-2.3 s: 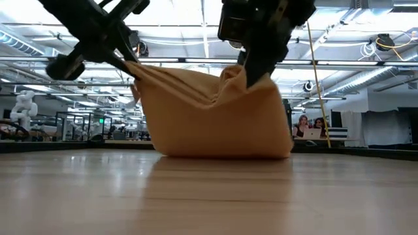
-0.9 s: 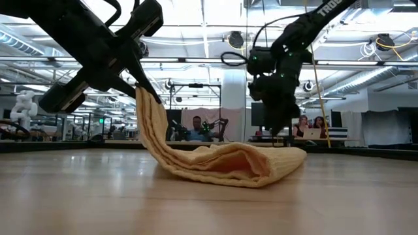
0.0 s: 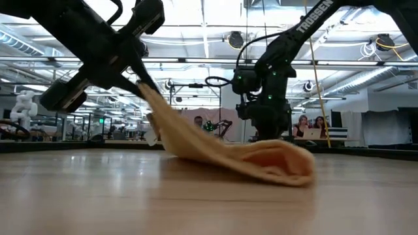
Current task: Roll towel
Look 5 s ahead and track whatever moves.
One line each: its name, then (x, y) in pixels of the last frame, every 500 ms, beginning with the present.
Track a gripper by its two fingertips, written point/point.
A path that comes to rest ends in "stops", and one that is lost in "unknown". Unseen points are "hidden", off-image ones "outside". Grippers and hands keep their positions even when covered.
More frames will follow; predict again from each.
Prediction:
yellow waffle towel: (225, 149) (219, 125) (206, 144) (193, 157) (186, 159) (186, 159) (186, 159) (183, 160) (163, 163) stops
robot's left gripper: (159, 102)/(161, 100) (170, 73)/(172, 70) (161, 100)/(163, 98) (122, 121)/(144, 106) (108, 6)/outside (156, 80)/(164, 55) (111, 147)/(108, 136) (75, 169)/(68, 156) (98, 97)/(94, 66) (139, 106)/(143, 92) (154, 132)/(161, 128)
robot's right gripper: (261, 158)/(263, 158) (233, 132)/(233, 132) (241, 132)/(244, 133) (238, 133)/(242, 136) (246, 127)/(249, 130) (239, 83)/(244, 91) (233, 114)/(242, 121) (241, 154)/(250, 158) (246, 93)/(252, 103) (220, 69)/(227, 78) (213, 117)/(214, 118)

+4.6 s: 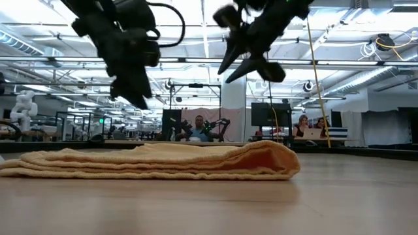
robot's left gripper: (143, 109)/(147, 97) (156, 135)/(162, 132) (140, 152)/(145, 151) (155, 127)/(159, 125) (141, 156)/(144, 155) (162, 129)/(166, 126) (153, 155)/(156, 153) (170, 129)/(173, 125) (182, 139)/(185, 136) (178, 152)/(180, 150) (162, 86)/(165, 78)
robot's right gripper: (218, 74)/(225, 81) (213, 124)/(214, 124) (218, 144)/(218, 144) (220, 149)/(220, 149) (221, 154)/(221, 154) (198, 133)/(198, 133) (197, 148)/(197, 148) (195, 123)/(195, 123) (223, 97)/(223, 97) (237, 55)/(237, 55) (282, 48)/(282, 48)

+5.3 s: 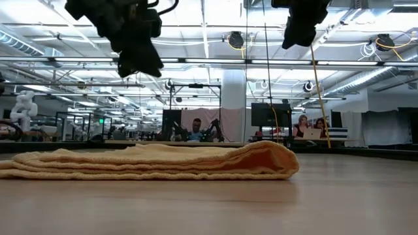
robot's left gripper: (160, 74)/(162, 65) (159, 78)/(160, 72) (154, 69)/(153, 67) (130, 73)/(127, 69) (95, 80)/(82, 74) (41, 120)/outside (77, 99)/(28, 102) (71, 113)/outside (72, 144)/outside (77, 156)/(2, 184) (67, 169)/(20, 183)
robot's right gripper: (284, 47)/(284, 47) (257, 41)/(257, 41) (236, 59)/(236, 59) (240, 36)/(240, 36) (286, 56)/(286, 56) (300, 91)/(300, 91) (303, 119)/(287, 120) (297, 146)/(278, 142) (298, 147)/(279, 143) (296, 146)/(278, 143) (291, 99)/(274, 106)

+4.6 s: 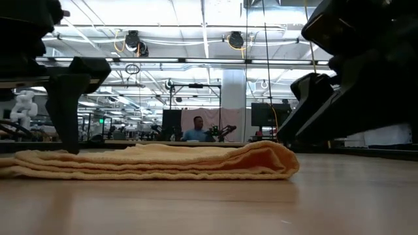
yellow waffle towel: (160, 163) (165, 162) (172, 161) (172, 161) (172, 161) (173, 160) (183, 155) (185, 141) (191, 149) (189, 158) (189, 142)
robot's left gripper: (77, 159)/(1, 186) (61, 171)/(31, 181) (64, 169)/(58, 171) (65, 167)/(60, 169) (64, 167)/(59, 169) (66, 166)/(61, 168) (74, 157)/(70, 159) (54, 124)/(49, 124) (72, 114)/(69, 114) (71, 114)/(68, 114) (47, 122)/(42, 122)
robot's right gripper: (295, 140)/(277, 138) (292, 94)/(274, 103) (322, 138)/(288, 124) (299, 177)/(265, 145) (283, 174)/(252, 148) (276, 168)/(253, 154) (268, 141)/(267, 141) (291, 118)/(291, 118) (350, 143)/(316, 141) (336, 198)/(286, 178) (319, 157)/(317, 157)

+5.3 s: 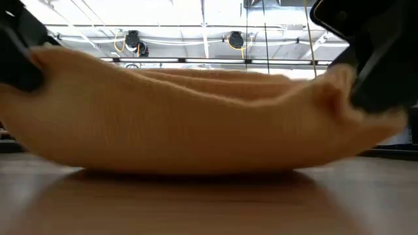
yellow waffle towel: (196, 121) (221, 136) (228, 131) (236, 127) (251, 148) (263, 165) (265, 165) (267, 165) (270, 166) (274, 167) (273, 167)
robot's left gripper: (46, 90)/(41, 87) (94, 144)/(92, 143) (103, 115)/(101, 112) (89, 102)/(87, 98) (117, 163)/(116, 161) (137, 177)/(137, 175) (138, 176)/(138, 174) (135, 167)/(135, 165) (142, 149)/(142, 147) (169, 154)/(172, 146) (147, 154)/(146, 148)
robot's right gripper: (352, 108)/(351, 109) (346, 104)/(345, 105) (383, 61)/(381, 63) outside (389, 136)/(388, 139) (393, 136)/(386, 159) (402, 93)/(382, 111) (385, 75)/(358, 88) (355, 159)/(338, 155) (371, 175)/(354, 170) (376, 179)/(358, 174)

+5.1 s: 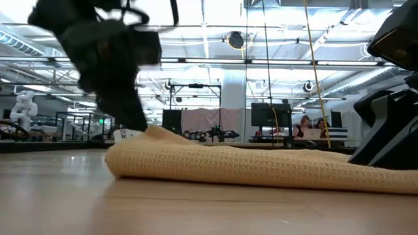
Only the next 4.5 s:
yellow waffle towel: (273, 167) (273, 167) (273, 167) (274, 167) (277, 165) (284, 160) (287, 158) (286, 158) (282, 157) (271, 151)
robot's left gripper: (144, 139)/(144, 133) (148, 84)/(136, 67) (162, 112)/(131, 117) (173, 150)/(145, 178) (168, 175)/(145, 192) (164, 181)/(159, 184) (162, 183)/(158, 186) (160, 185)/(157, 187) (158, 186)/(155, 188) (151, 183)/(146, 184)
robot's right gripper: (377, 179)/(358, 175) (378, 181)/(360, 176) (378, 181)/(360, 177) (379, 182)/(360, 177) (379, 182)/(360, 177) (417, 103)/(376, 111) outside/(391, 141) outside/(370, 169) (415, 207)/(367, 181) (402, 181)/(389, 179)

